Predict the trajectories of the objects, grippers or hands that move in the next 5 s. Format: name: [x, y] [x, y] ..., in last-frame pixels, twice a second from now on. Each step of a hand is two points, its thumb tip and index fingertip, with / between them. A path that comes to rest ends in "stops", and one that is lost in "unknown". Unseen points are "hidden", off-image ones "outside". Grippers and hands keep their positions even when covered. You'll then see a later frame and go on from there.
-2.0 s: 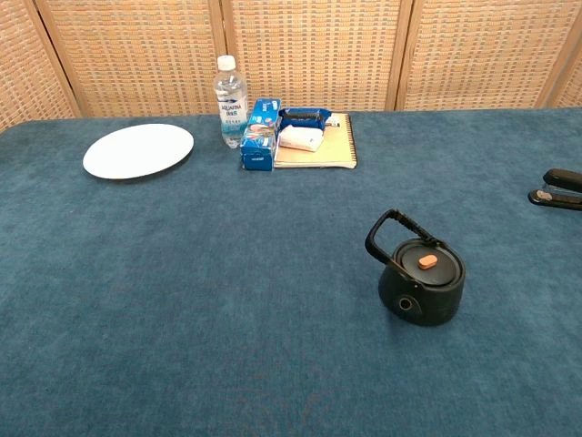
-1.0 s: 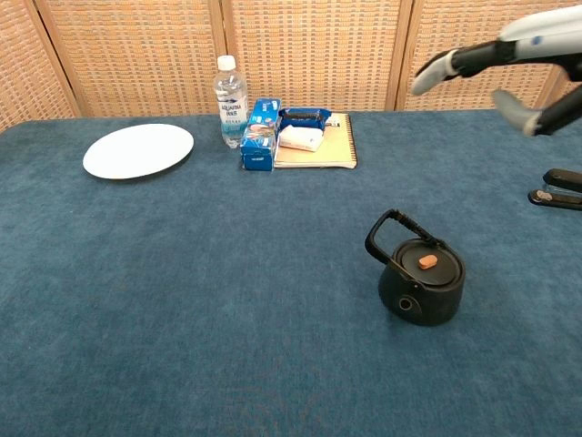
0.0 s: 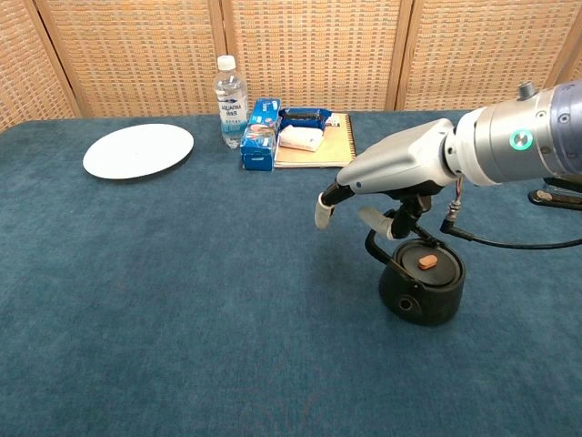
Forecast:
black kettle with orange lid knob: [419, 275] [419, 275] [437, 273] [481, 279] [497, 288] stops
right robot hand: [361, 211]/[321, 226] [366, 218]/[352, 247] [406, 197]/[394, 229] [495, 216]/[478, 252] [549, 227]/[491, 227] [572, 246]/[473, 207] [580, 287]/[503, 273] [580, 297]/[518, 284] [580, 309]/[539, 293] [580, 320]/[551, 302] [580, 335]/[560, 316]

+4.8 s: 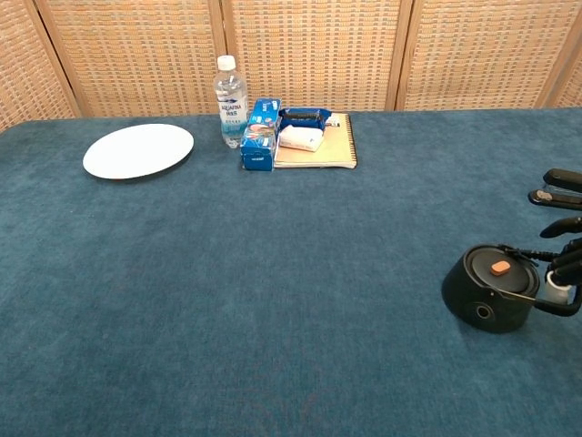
black kettle with orange lid knob: [498, 288] [499, 288] [502, 289] [503, 290] [495, 292] [494, 293] [481, 295] [479, 273] [481, 252] [484, 244] [464, 219]
right robot hand: [580, 328]/[557, 309] [580, 346]/[563, 327] [580, 357]/[580, 334] [580, 348]/[580, 312] [565, 334]/[577, 289] [513, 320]/[567, 263] [480, 305]/[549, 248] [476, 279]/[547, 242] [475, 255]/[547, 234] [466, 239]/[543, 216] [441, 206]/[515, 178]

